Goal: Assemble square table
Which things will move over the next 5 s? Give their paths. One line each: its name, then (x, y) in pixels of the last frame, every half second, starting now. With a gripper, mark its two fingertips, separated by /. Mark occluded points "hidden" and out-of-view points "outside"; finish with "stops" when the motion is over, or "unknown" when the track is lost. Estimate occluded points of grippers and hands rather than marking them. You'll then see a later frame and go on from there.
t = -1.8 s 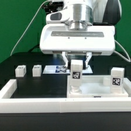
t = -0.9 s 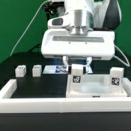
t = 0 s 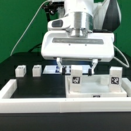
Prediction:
white table leg: (76, 80) (76, 80) (76, 80) (76, 80) (76, 80) (74, 80) (74, 80) (77, 81) (82, 81) (83, 82) (83, 82)
white square tabletop: (95, 88) (95, 88) (95, 88) (95, 88) (95, 88) (95, 88) (97, 89) (100, 89) (102, 90) stops
white table leg: (116, 80) (116, 80) (116, 80) (116, 80) (116, 80) (116, 80) (118, 81) (121, 82) (125, 82) stops
gripper: (67, 74)/(86, 75) (63, 73)/(87, 74) (63, 67)/(87, 67) (63, 72)/(87, 70) (62, 74)/(86, 73) (68, 74)/(79, 73) (69, 74)/(80, 73) (73, 74)/(81, 75) (82, 74)/(86, 76) (84, 74)/(87, 77) (78, 74)/(94, 77)

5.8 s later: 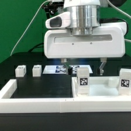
gripper: (72, 74)/(97, 74) (72, 75)/(91, 74) (76, 75)/(87, 75) (77, 75)/(87, 76) (79, 74)/(84, 76) (77, 74)/(87, 77) (76, 74)/(97, 76) (75, 75)/(100, 74) (71, 76)/(95, 74) (78, 76)/(88, 75) (77, 76)/(88, 75)

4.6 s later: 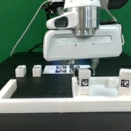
gripper: (78, 76)/(88, 75) (77, 76)/(88, 76) (79, 75)/(87, 77) (79, 75)/(87, 77) (75, 74)/(96, 77) (74, 76)/(99, 76) (74, 77)/(98, 75) (80, 76)/(91, 76) (78, 76)/(89, 76) (78, 76)/(88, 78) (80, 76)/(85, 78)

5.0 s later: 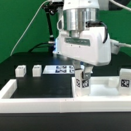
gripper: (80, 76)/(85, 78) (77, 75)/(88, 79) (75, 76)/(97, 79) (72, 78)/(97, 77) (72, 78)/(96, 77) (78, 78)/(89, 77) (77, 77)/(88, 78) (78, 77)/(85, 78) (80, 76)/(85, 79) (75, 76)/(89, 80) (72, 77)/(95, 78)

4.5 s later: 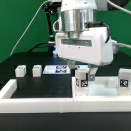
gripper: (75, 76)/(89, 80) (72, 77)/(95, 78) (70, 77)/(95, 76) (71, 77)/(91, 76) (75, 77)/(87, 76) (75, 76)/(86, 77) (74, 76)/(91, 77) (71, 71)/(96, 71) (71, 71)/(96, 71) (66, 72)/(89, 71) (65, 72)/(88, 72)

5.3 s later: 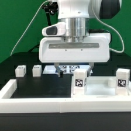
white table leg: (80, 82) (80, 82) (80, 82) (76, 82) (76, 82) (77, 82) (82, 80) (87, 78) (89, 77) (90, 74) (90, 73)
white square tabletop: (101, 89) (101, 89) (101, 89) (97, 89) (97, 89) (97, 89) (93, 87) (89, 86) (83, 84) (77, 83) (72, 82)
white table leg: (123, 82) (123, 82) (123, 82) (118, 82) (118, 82) (118, 82) (117, 78) (115, 74) (108, 71) (96, 68) (86, 66)
gripper: (63, 77)/(85, 77) (58, 85)/(79, 86) (60, 87)/(77, 88) (68, 87)/(70, 88) (68, 87)/(70, 88) (67, 87)/(69, 88) (66, 87)/(68, 87) (65, 87)/(67, 87) (65, 87)/(67, 87) (68, 87)/(69, 87) (69, 88)/(69, 88)

